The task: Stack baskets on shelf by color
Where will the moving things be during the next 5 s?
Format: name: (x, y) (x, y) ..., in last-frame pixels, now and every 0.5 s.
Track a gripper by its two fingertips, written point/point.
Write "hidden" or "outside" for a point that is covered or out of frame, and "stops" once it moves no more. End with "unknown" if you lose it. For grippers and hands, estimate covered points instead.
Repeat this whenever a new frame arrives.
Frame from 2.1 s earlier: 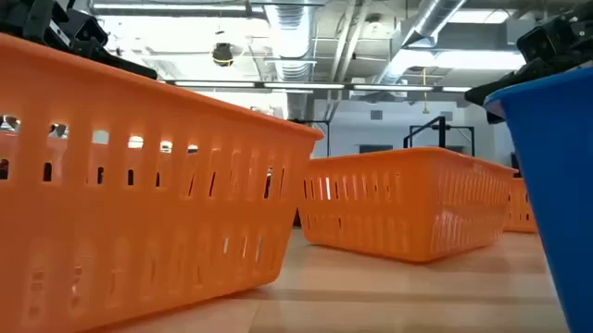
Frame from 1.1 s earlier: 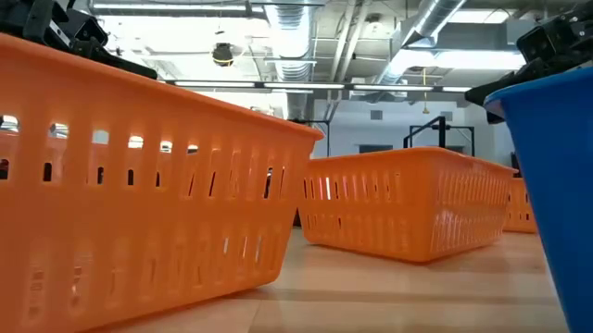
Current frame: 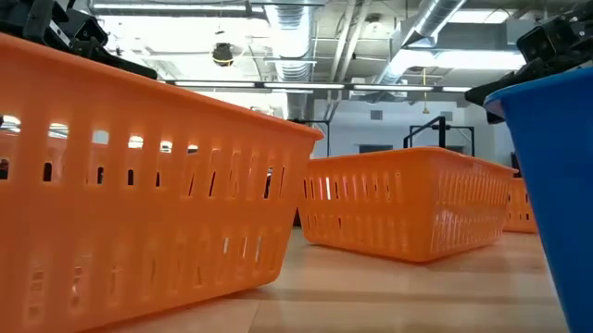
robot's left gripper: (155, 80)/(155, 80) (157, 75)/(157, 75) (160, 63)/(160, 63) (156, 24)/(156, 24) (165, 40)/(166, 32) (166, 57)/(170, 44) (153, 73)/(157, 62) stops
robot's right gripper: (470, 101)/(466, 103) (463, 103)/(460, 101) (466, 30)/(463, 35) outside outside (469, 39)/(479, 48) (419, 90)/(426, 97) (357, 137)/(367, 142) (353, 179)/(366, 179) (348, 182)/(361, 183) (336, 179)/(350, 182)

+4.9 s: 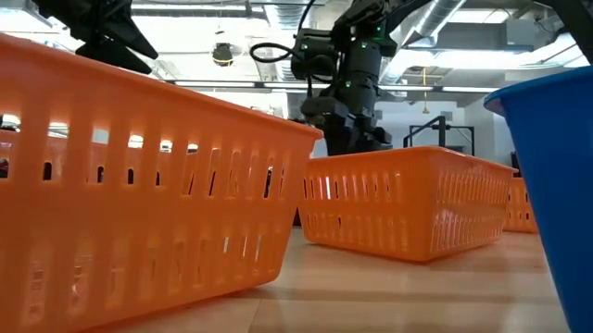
small black basket: (310, 200) (310, 200) (310, 200) (310, 200) (310, 200) (310, 200) (310, 196) (306, 160) (310, 80) (352, 120) (377, 156)
robot's right gripper: (337, 179)/(350, 182) (335, 178)/(349, 182) (336, 183)/(350, 186) (353, 183)/(365, 185) (342, 169)/(354, 172) (361, 197)/(373, 197) (360, 196)/(363, 197) (343, 145)/(343, 146) (355, 63)/(355, 63) (381, 114)/(381, 114) (391, 145)/(391, 145)

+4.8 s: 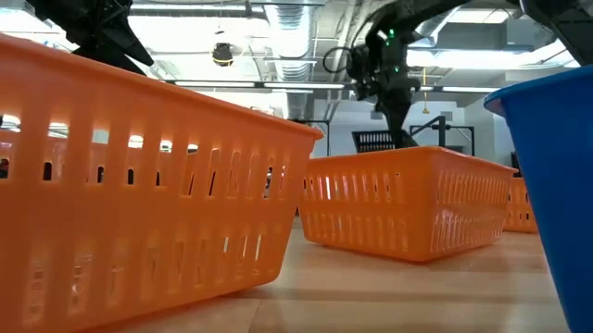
small black basket: (378, 151) (375, 164) hidden hidden hidden hidden hidden hidden hidden hidden hidden
robot's left gripper: (148, 80)/(153, 68) (148, 80)/(154, 70) (148, 80)/(154, 69) (148, 80)/(154, 70) (148, 80)/(154, 70) (148, 80)/(154, 70) (148, 80)/(154, 70) (148, 80)/(154, 70) (148, 80)/(154, 70) (145, 83)/(152, 73) (94, 116)/(103, 110)
robot's right gripper: (395, 138)/(395, 138) (392, 155)/(392, 155) (385, 160)/(385, 160) (389, 160)/(389, 160) (388, 175)/(388, 175) (385, 172)/(385, 172) (388, 173)/(386, 172) (372, 162)/(370, 161) (344, 106)/(343, 105) (339, 11)/(340, 13) outside

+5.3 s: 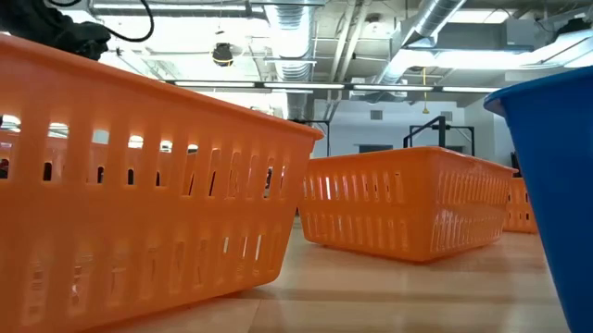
small blue basket: hidden hidden hidden hidden hidden hidden hidden (243, 74) (281, 45) (303, 110) (309, 139)
robot's left gripper: (89, 120)/(100, 114) (89, 133)/(97, 131) (100, 155)/(106, 156) (102, 163)/(108, 163) (101, 165)/(106, 165) (77, 184)/(81, 185) (108, 182)/(108, 182) (207, 55)/(207, 55) (254, 59)/(254, 59) (279, 117)/(279, 117) (297, 129)/(297, 129)

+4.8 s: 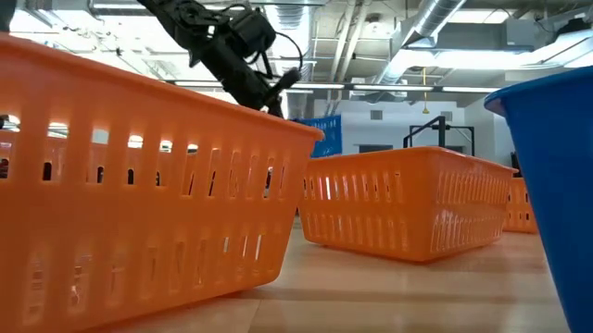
small blue basket: (309, 139) hidden hidden hidden (300, 159) (313, 144) (330, 124) (345, 119) (340, 138) (329, 152) (330, 151)
robot's left gripper: (289, 140)/(289, 140) (268, 114)/(268, 114) (250, 129)/(250, 129) (252, 156)/(252, 156) (264, 148)/(264, 148) (284, 121)/(284, 121) (302, 118)/(302, 118) (315, 110)/(315, 110) (311, 142)/(311, 142) (299, 144)/(299, 144) (305, 142)/(305, 142)

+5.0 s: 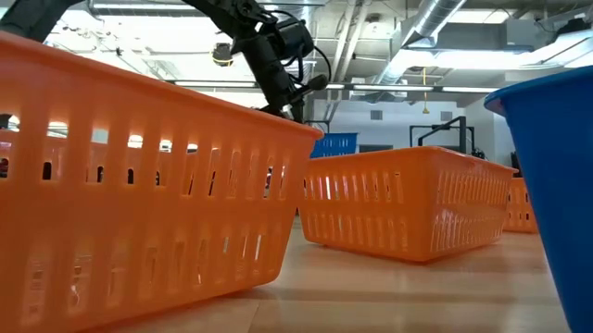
robot's left gripper: (305, 142)/(305, 142) (313, 166)/(313, 166) (310, 167)/(311, 167) (321, 152)/(329, 147) (334, 135)/(343, 128) (316, 29)/(317, 29) outside outside (173, 10)/(173, 10) (178, 8)/(178, 8) (178, 8)/(178, 8)
robot's right gripper: outside outside outside outside outside outside (460, 26)/(460, 26) (433, 42)/(433, 42) (329, 71)/(329, 71) (313, 138)/(313, 138) (326, 139)/(326, 139)

